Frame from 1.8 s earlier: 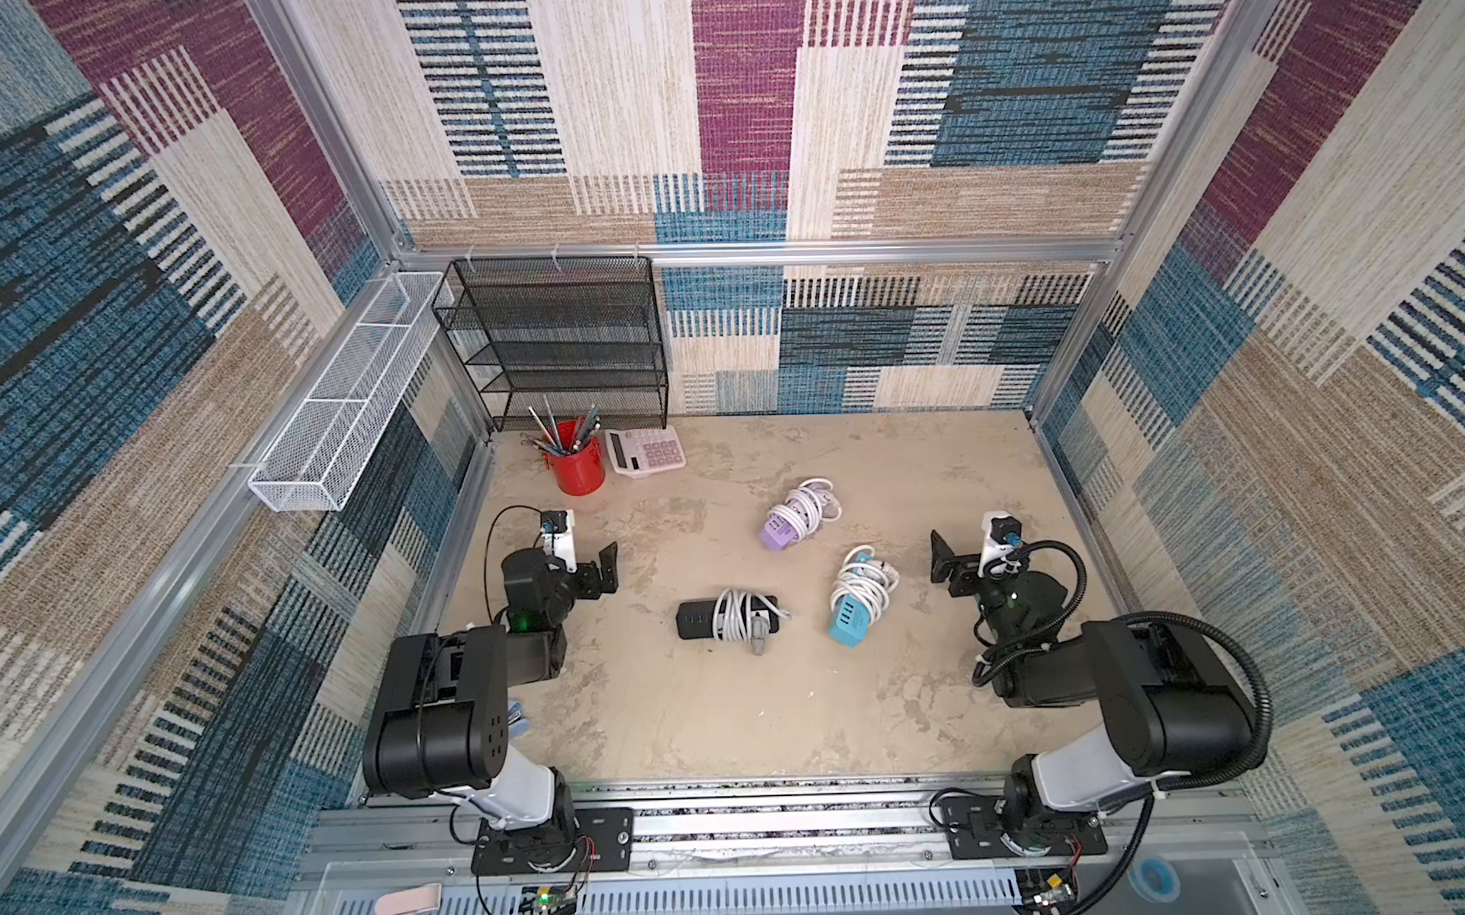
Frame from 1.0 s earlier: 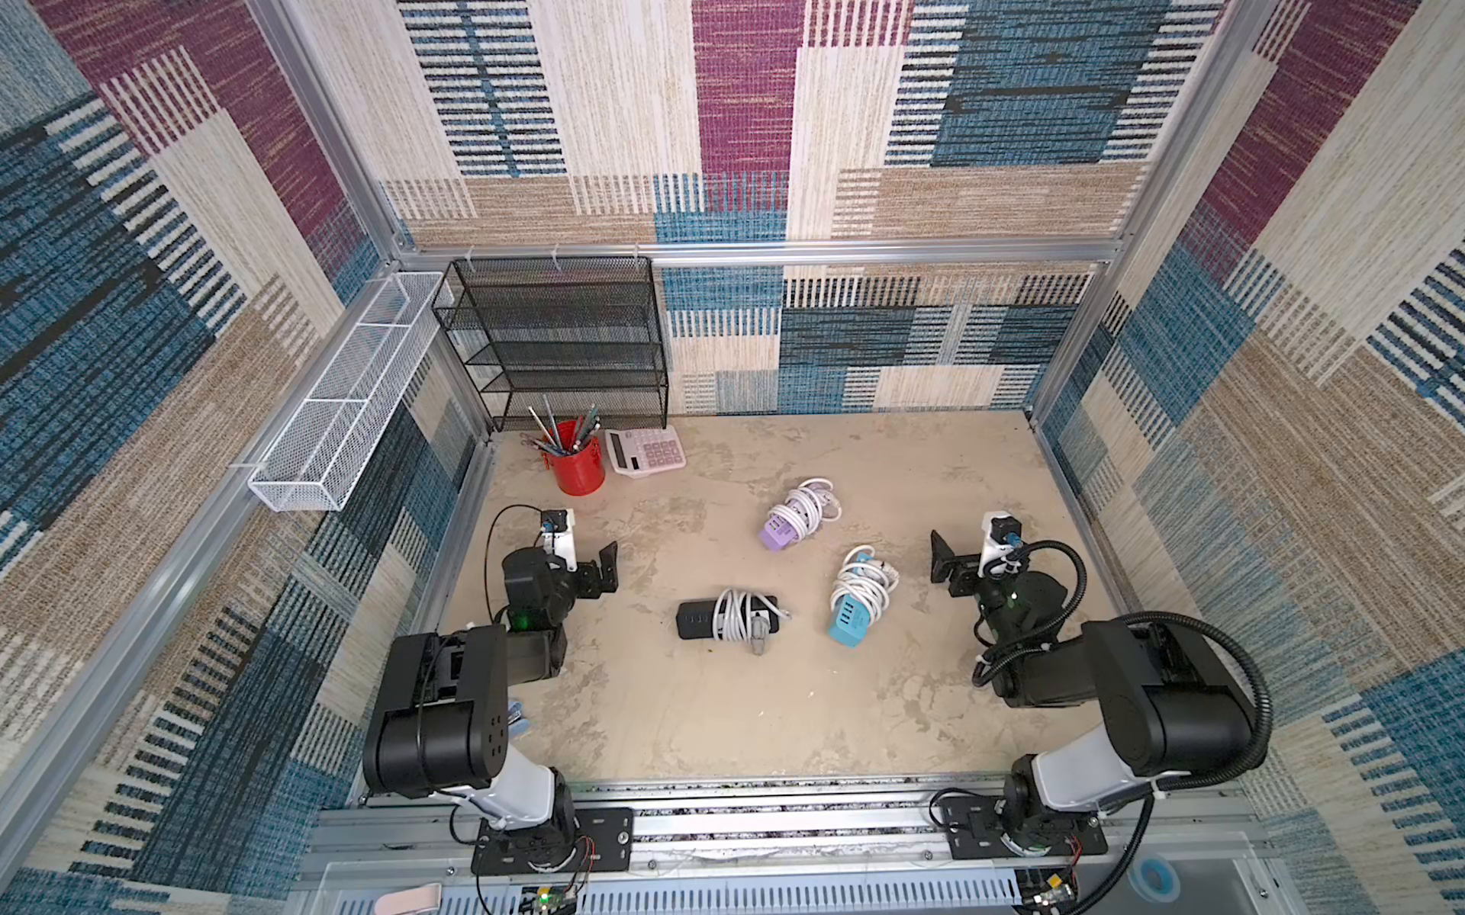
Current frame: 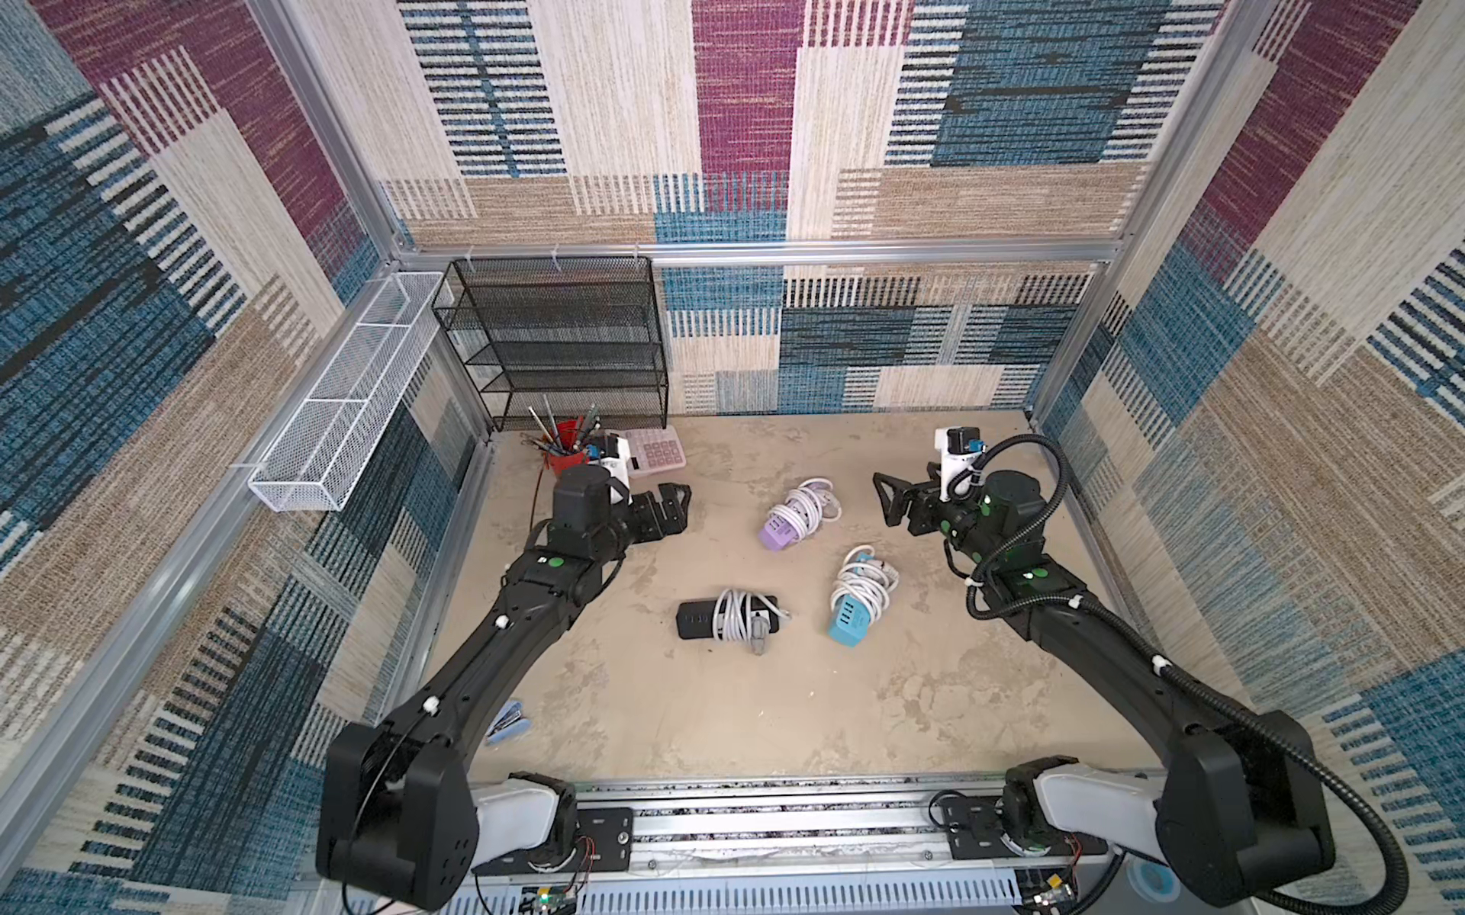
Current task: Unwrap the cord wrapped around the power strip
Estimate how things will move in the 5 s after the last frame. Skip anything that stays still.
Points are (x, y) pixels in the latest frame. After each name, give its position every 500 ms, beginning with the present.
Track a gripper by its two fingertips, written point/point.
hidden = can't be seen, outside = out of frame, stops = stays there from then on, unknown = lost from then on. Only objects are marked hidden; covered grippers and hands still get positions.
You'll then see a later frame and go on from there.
purple power strip: (794, 517) (794, 517) (794, 517) (794, 517) (794, 517) (794, 517) (796, 516) (801, 477) (785, 441) (760, 463) (760, 459)
white cord with plug: (806, 508) (806, 508) (806, 508) (806, 508) (806, 508) (806, 508) (807, 508) (814, 470) (799, 437) (775, 460) (776, 454)
robot's left gripper: (636, 502)/(688, 492) (716, 530)/(760, 519) (746, 552)/(780, 535) (758, 548)/(785, 529) (768, 545)/(788, 531) (770, 539)/(788, 526) (779, 529)/(788, 522) (781, 509)/(791, 503) (760, 413)/(777, 419) (726, 460)/(743, 471) (731, 460)/(747, 471)
robot's right gripper: (875, 477)/(926, 467) (864, 488)/(911, 479) (867, 488)/(913, 478) (867, 490)/(912, 479) (867, 491)/(913, 480) (866, 492)/(911, 481) (864, 491)/(909, 480) (865, 489)/(910, 476) (864, 448)/(910, 415) (813, 495)/(853, 449) (804, 490)/(833, 455)

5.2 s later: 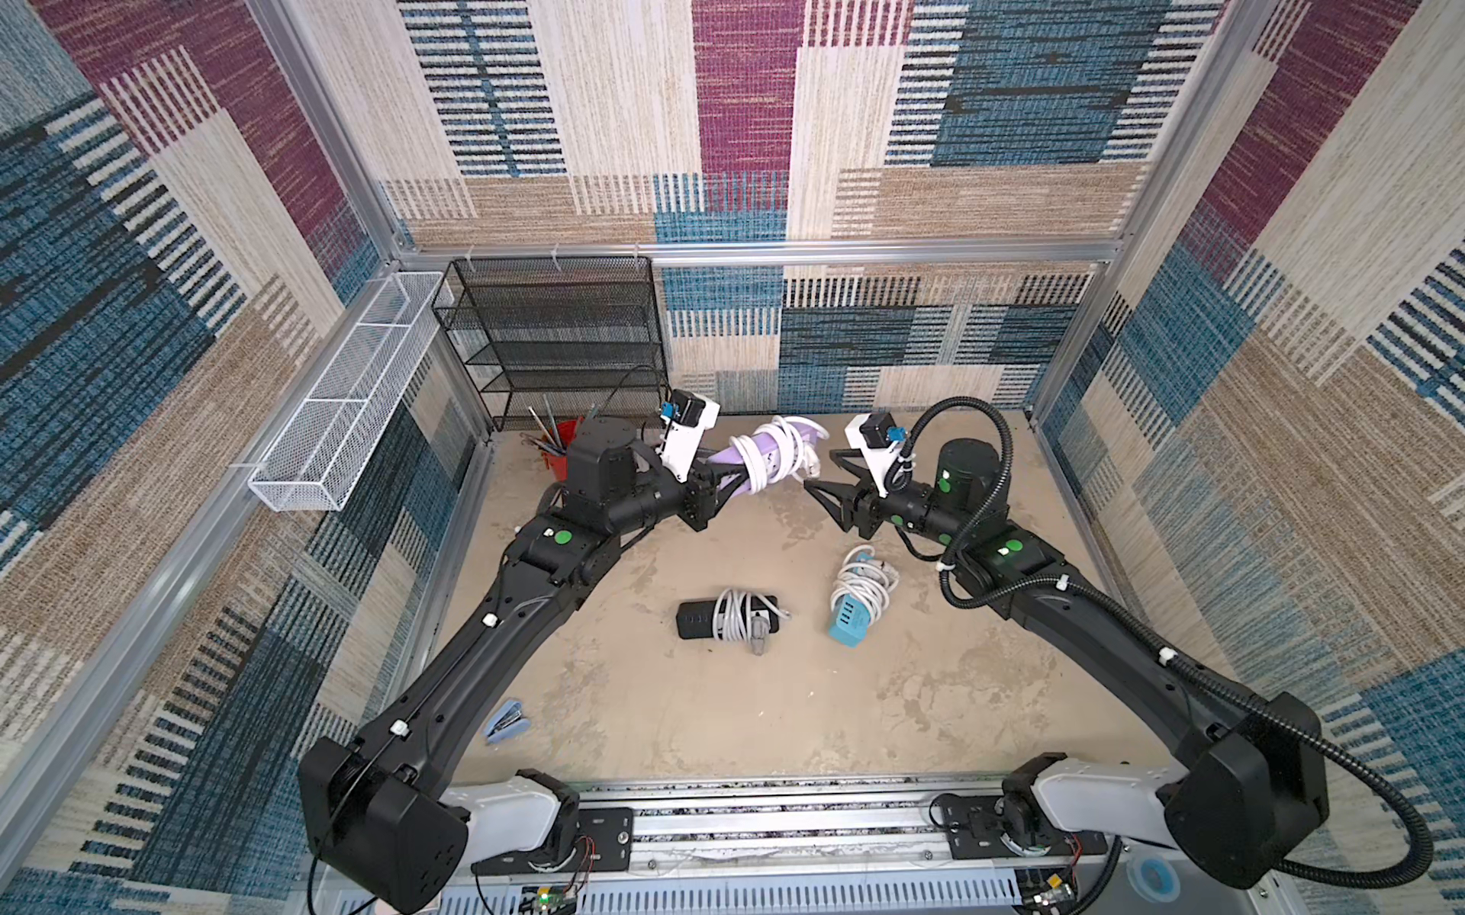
purple power strip: (762, 455) (764, 452) (761, 448) (759, 445) (762, 443) (757, 442) (751, 444) (753, 444) (749, 442) (735, 418) (760, 413)
white cord with plug: (778, 451) (779, 447) (774, 444) (773, 443) (776, 441) (771, 440) (765, 441) (765, 441) (766, 444) (747, 413) (773, 408)
robot's left gripper: (734, 459)/(750, 470) (737, 457)/(752, 469) (734, 455)/(750, 466) (728, 455)/(745, 465) (735, 450)/(752, 462) (726, 450)/(743, 461) (727, 447)/(744, 458) (721, 447)/(738, 457) (723, 451)/(738, 460) (703, 413)/(721, 422) (731, 402)/(746, 415)
robot's right gripper: (804, 484)/(828, 457) (805, 470)/(820, 455) (808, 460)/(814, 454) (789, 465)/(797, 459) (819, 456)/(826, 449) (787, 462)/(797, 456) (811, 453)/(819, 446) (782, 466)/(790, 458) (808, 488)/(816, 481) (818, 520)/(865, 473) (856, 478)/(897, 439)

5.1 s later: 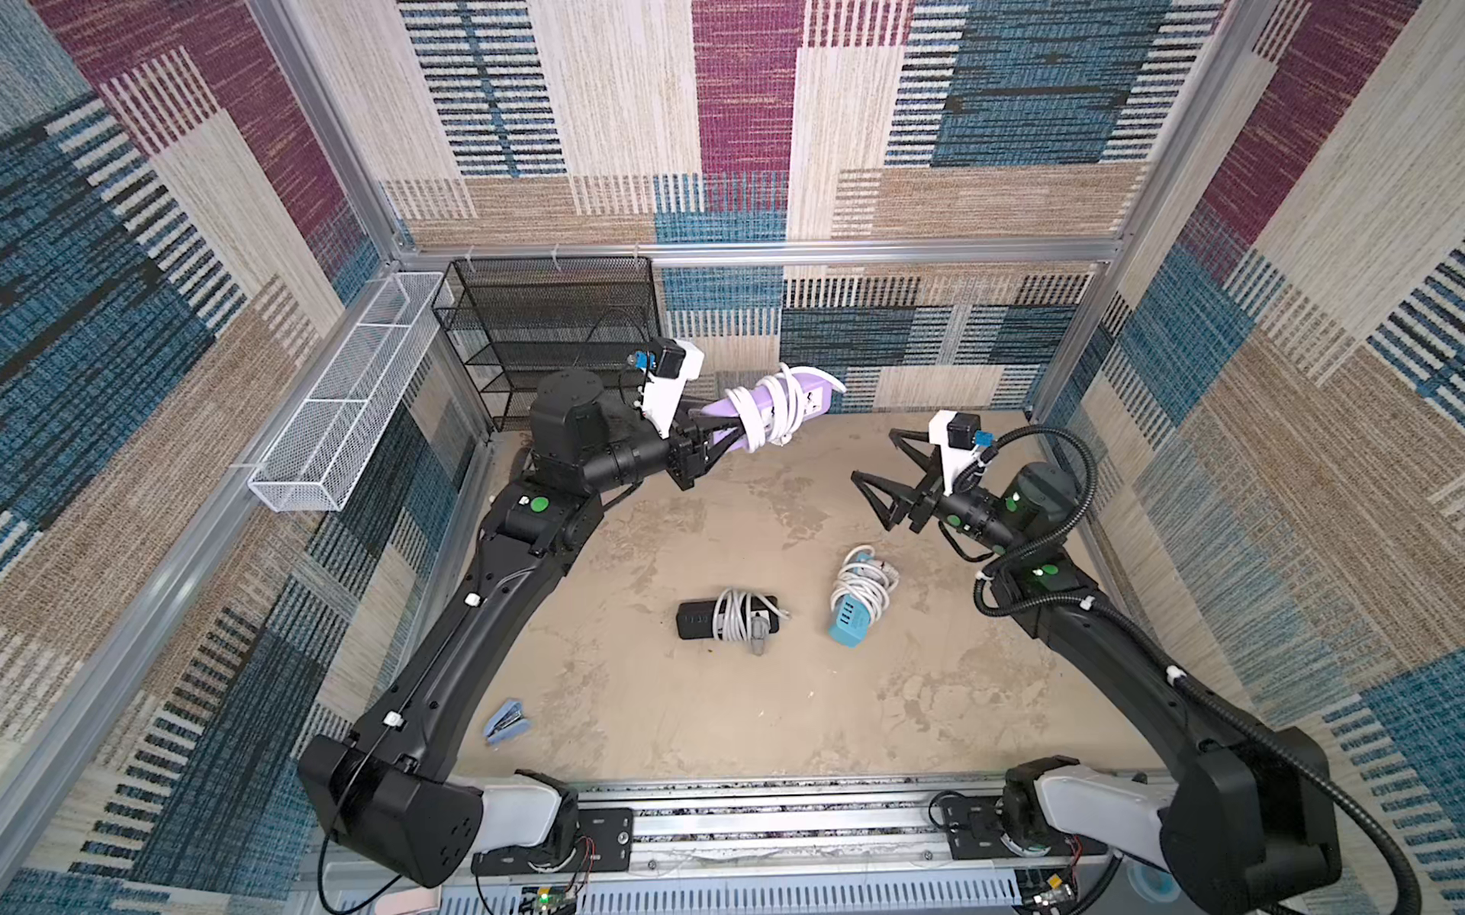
purple power strip: (765, 412) (785, 428) (792, 437) (792, 441) (787, 446) (776, 441) (755, 431) (752, 428) (773, 435) (755, 425) (737, 416)
white cord with plug: (778, 407) (792, 428) (799, 437) (799, 441) (799, 441) (799, 437) (783, 439) (770, 445) (781, 435) (786, 415) (789, 398)
robot's left gripper: (734, 408)/(748, 422) (749, 425)/(759, 440) (756, 432)/(765, 447) (758, 437)/(766, 452) (752, 441)/(761, 458) (742, 440)/(753, 457) (722, 433)/(736, 450) (721, 429)/(736, 445) (745, 440)/(755, 457) (747, 442)/(758, 458) (706, 423)/(723, 436)
robot's right gripper: (852, 474)/(888, 435) (827, 468)/(838, 424) (817, 460)/(820, 417) (807, 435)/(807, 428) (826, 410)/(826, 407) (860, 392)/(861, 389) (862, 447)/(864, 444) (813, 494)/(815, 492) (806, 403)/(808, 401) (854, 263)/(856, 260) (923, 361)/(928, 359)

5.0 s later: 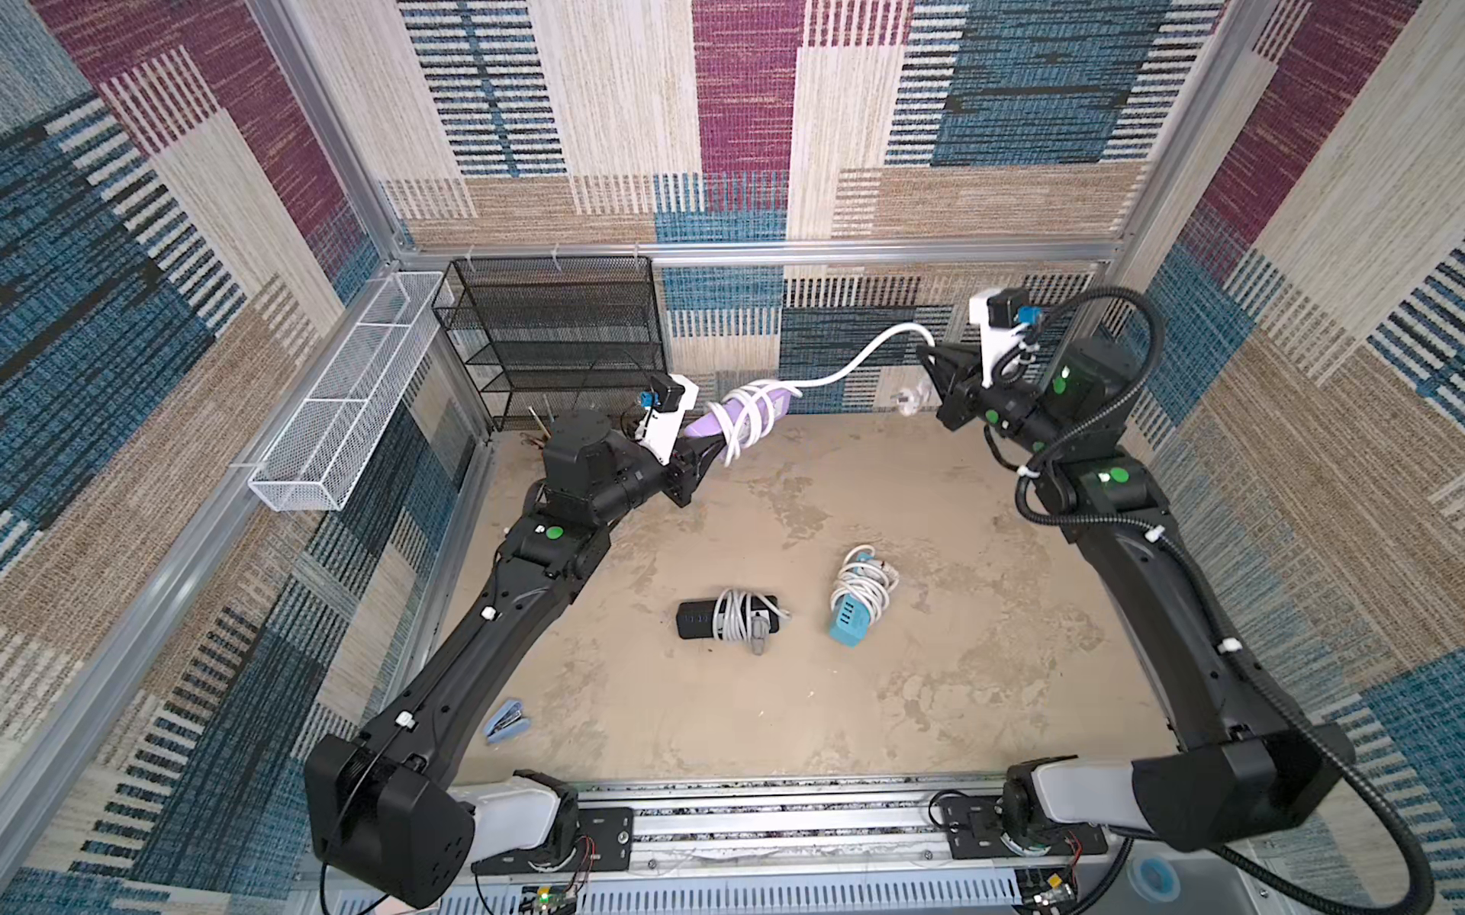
purple power strip: (739, 416) (719, 412) (740, 420) (761, 427) (769, 430) (771, 429) (772, 427) (774, 426) (779, 428) (783, 432) (757, 424)
white cord with plug: (790, 396) (786, 422) (796, 440) (805, 459) (812, 464) (813, 461) (813, 458) (814, 455) (823, 452) (830, 427) (835, 434)
robot's left gripper: (710, 423)/(727, 437) (690, 420)/(709, 431) (718, 429)/(737, 442) (735, 434)/(753, 448) (743, 437)/(760, 452) (746, 434)/(763, 450) (746, 433)/(763, 449) (746, 434)/(763, 450) (754, 438)/(770, 454) (754, 439)/(771, 455) (734, 431)/(752, 445)
robot's right gripper: (919, 349)/(923, 346) (959, 477)/(964, 477) (941, 568)/(945, 569) (917, 577)/(944, 587) (901, 509)/(950, 510) (828, 492)/(856, 452) (792, 479)/(816, 436) (796, 458)/(798, 456) (818, 410)/(820, 407) (866, 371)/(870, 367) (899, 424)/(902, 421)

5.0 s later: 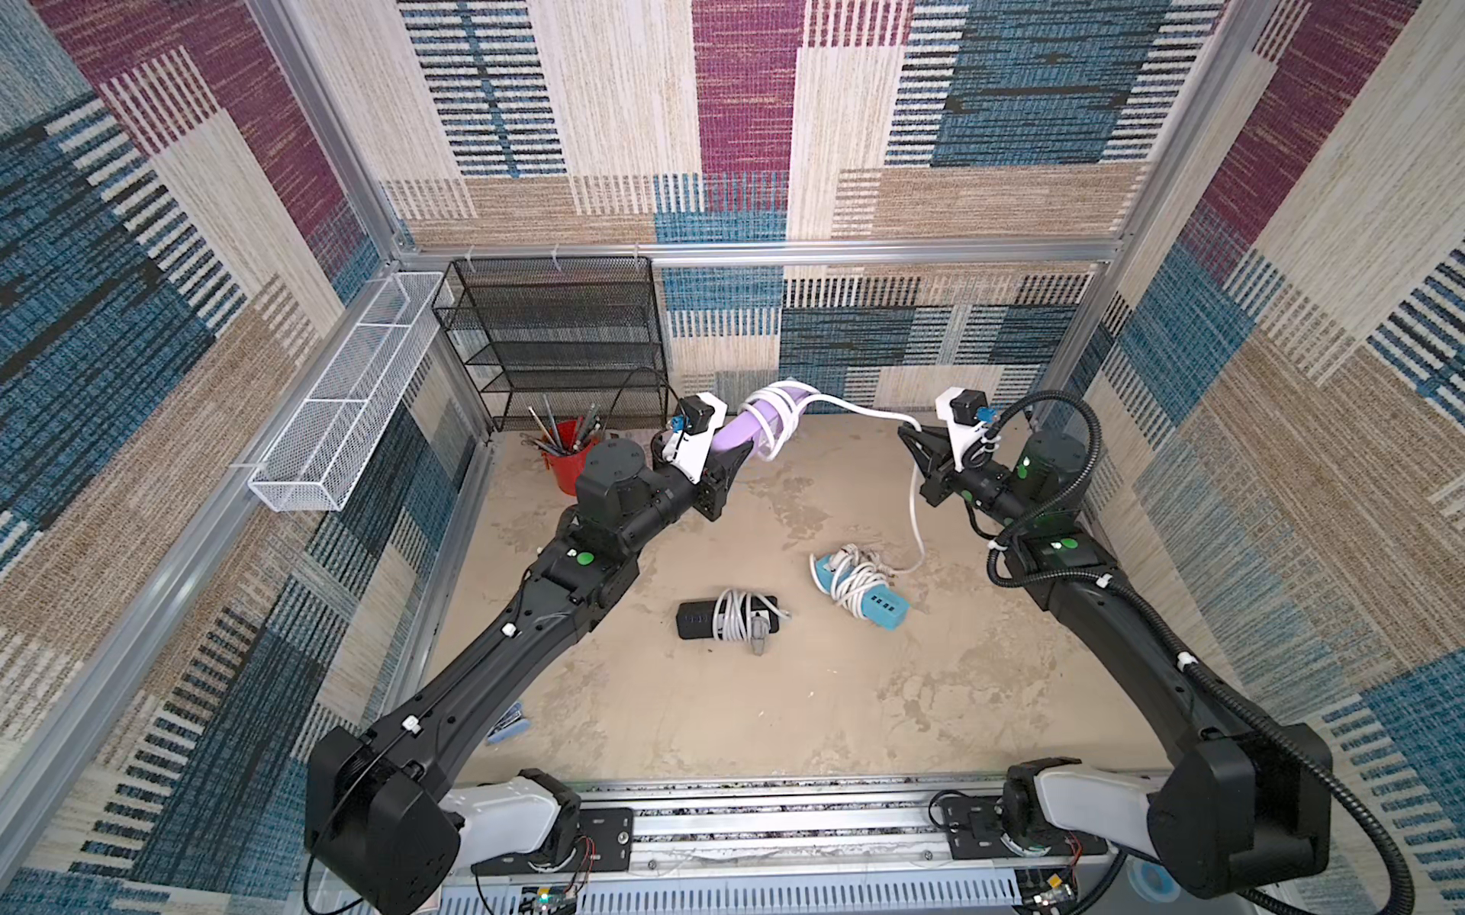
purple power strip: (755, 423) (757, 419) (778, 432) (805, 453) (759, 430) (709, 405) (685, 396) (675, 394) (690, 399) (727, 404) (745, 411)
white cord with plug: (835, 435) (829, 444) (835, 430) (851, 396) (854, 385) (827, 394) (810, 418) (808, 444) (813, 454) stops
robot's left gripper: (733, 430)/(751, 444) (723, 425)/(742, 439) (762, 442)/(777, 458) (785, 460)/(799, 475) (738, 433)/(757, 444) (686, 418)/(709, 428) (656, 407)/(679, 415) (652, 409)/(675, 416) (668, 411)/(690, 419) (704, 411)/(723, 423) (736, 421)/(752, 437)
robot's right gripper: (898, 430)/(902, 427) (879, 484)/(882, 482) (856, 424)/(859, 422) (881, 321)/(885, 319) (959, 355)/(964, 354) (953, 374)/(957, 374) (954, 461)/(958, 461) (967, 492)/(971, 493) (948, 496)/(986, 502) (866, 503)/(914, 487) (803, 505)/(840, 455)

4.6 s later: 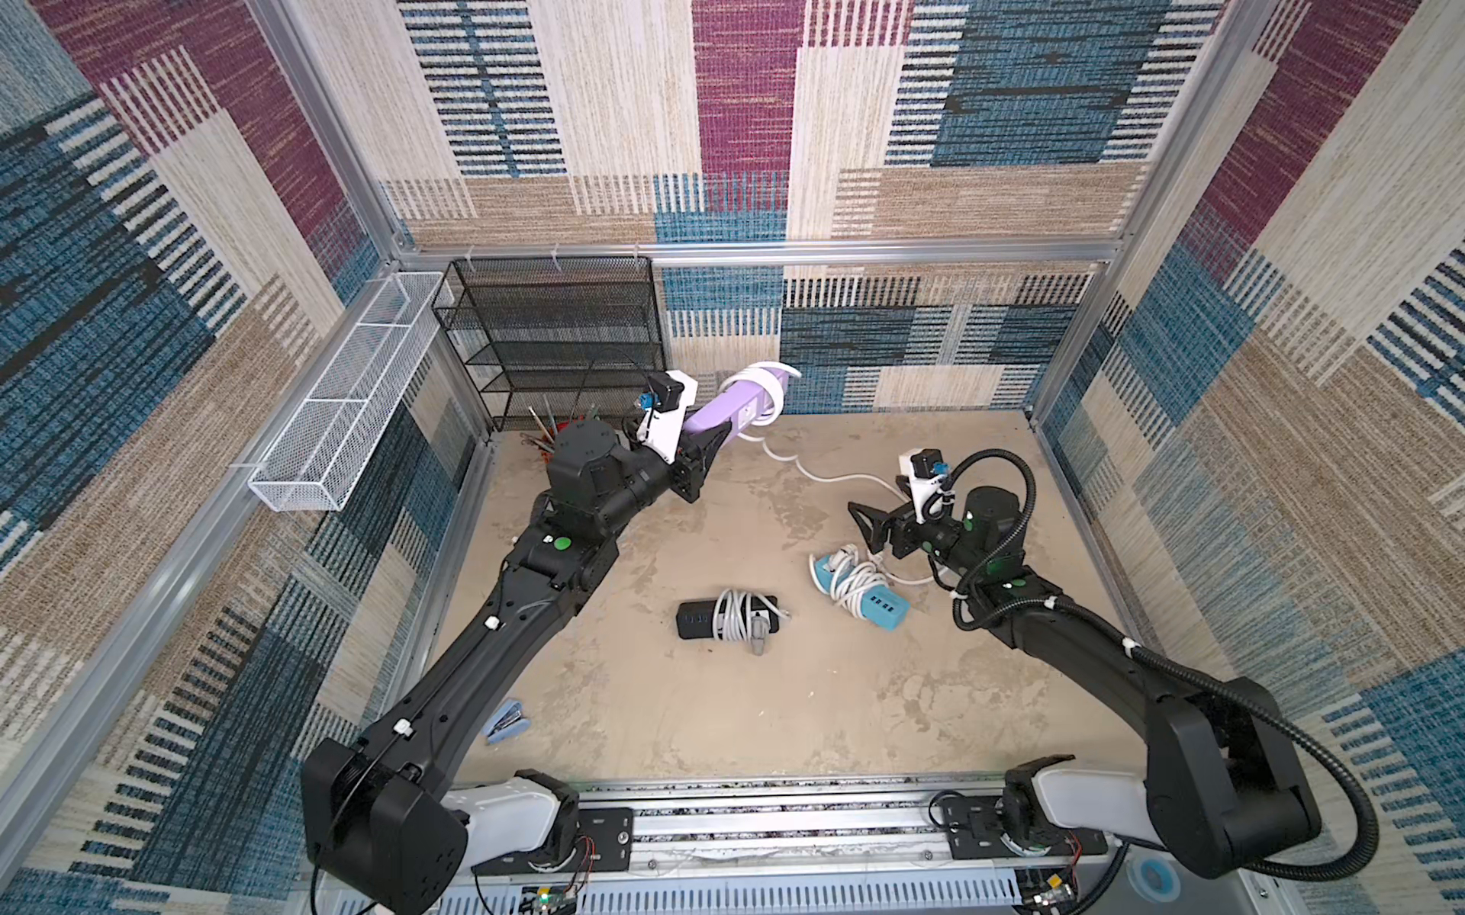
purple power strip: (735, 405) (747, 412) (759, 419) (768, 424) (771, 425) (773, 433) (764, 421) (757, 408) (800, 448) (803, 463) (748, 432)
white cord with plug: (801, 462) (811, 459) (821, 457) (827, 458) (828, 465) (851, 457) (841, 457) (827, 461) (869, 456) (890, 447) (871, 457)
robot's left gripper: (711, 413)/(730, 425) (741, 424)/(755, 440) (742, 426)/(755, 442) (738, 421)/(751, 437) (735, 421)/(748, 437) (746, 432)/(758, 446) (712, 417)/(728, 428) (727, 411)/(741, 423) (778, 445)/(784, 460) (780, 460)/(788, 474) (718, 436)/(736, 448)
robot's right gripper: (850, 505)/(896, 480) (794, 505)/(830, 453) (770, 472)/(806, 426) (774, 440)/(785, 427) (797, 424)/(800, 420) (863, 371)/(867, 369) (873, 457)/(876, 454) (832, 486)/(835, 483) (821, 412)/(824, 410) (887, 352)/(891, 350) (908, 406)/(912, 404)

